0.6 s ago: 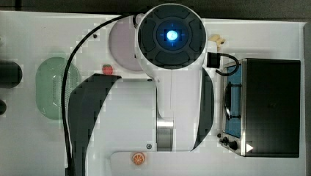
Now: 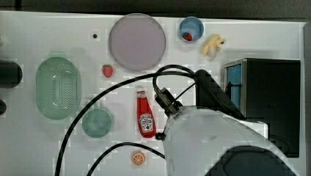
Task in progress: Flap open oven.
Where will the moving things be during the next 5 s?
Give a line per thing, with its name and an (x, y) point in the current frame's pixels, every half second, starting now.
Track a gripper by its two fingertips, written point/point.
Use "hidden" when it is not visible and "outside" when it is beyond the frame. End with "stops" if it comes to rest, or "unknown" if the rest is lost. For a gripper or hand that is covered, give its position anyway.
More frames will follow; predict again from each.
blue oven door: (233, 101) (233, 101) (233, 101) (233, 101) (233, 101) (233, 101) (233, 101) (233, 101) (225, 100) (212, 100) (207, 99)
gripper: (192, 132)/(169, 103) (187, 120)/(179, 109) (212, 124)/(204, 117) (251, 120)/(242, 116) (259, 108)/(250, 106) (241, 106)/(232, 105) (241, 104)/(233, 104) (239, 103)/(231, 103) (222, 100)/(214, 101) (196, 100)/(190, 101) (186, 105)/(182, 106)

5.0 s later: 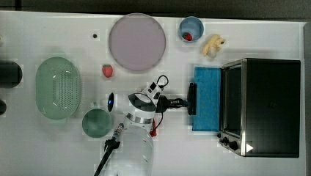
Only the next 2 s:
gripper: (186, 104)/(182, 105) (188, 100)/(184, 101) (174, 90)/(169, 87) (165, 80)/(160, 72) (186, 94)/(181, 84)

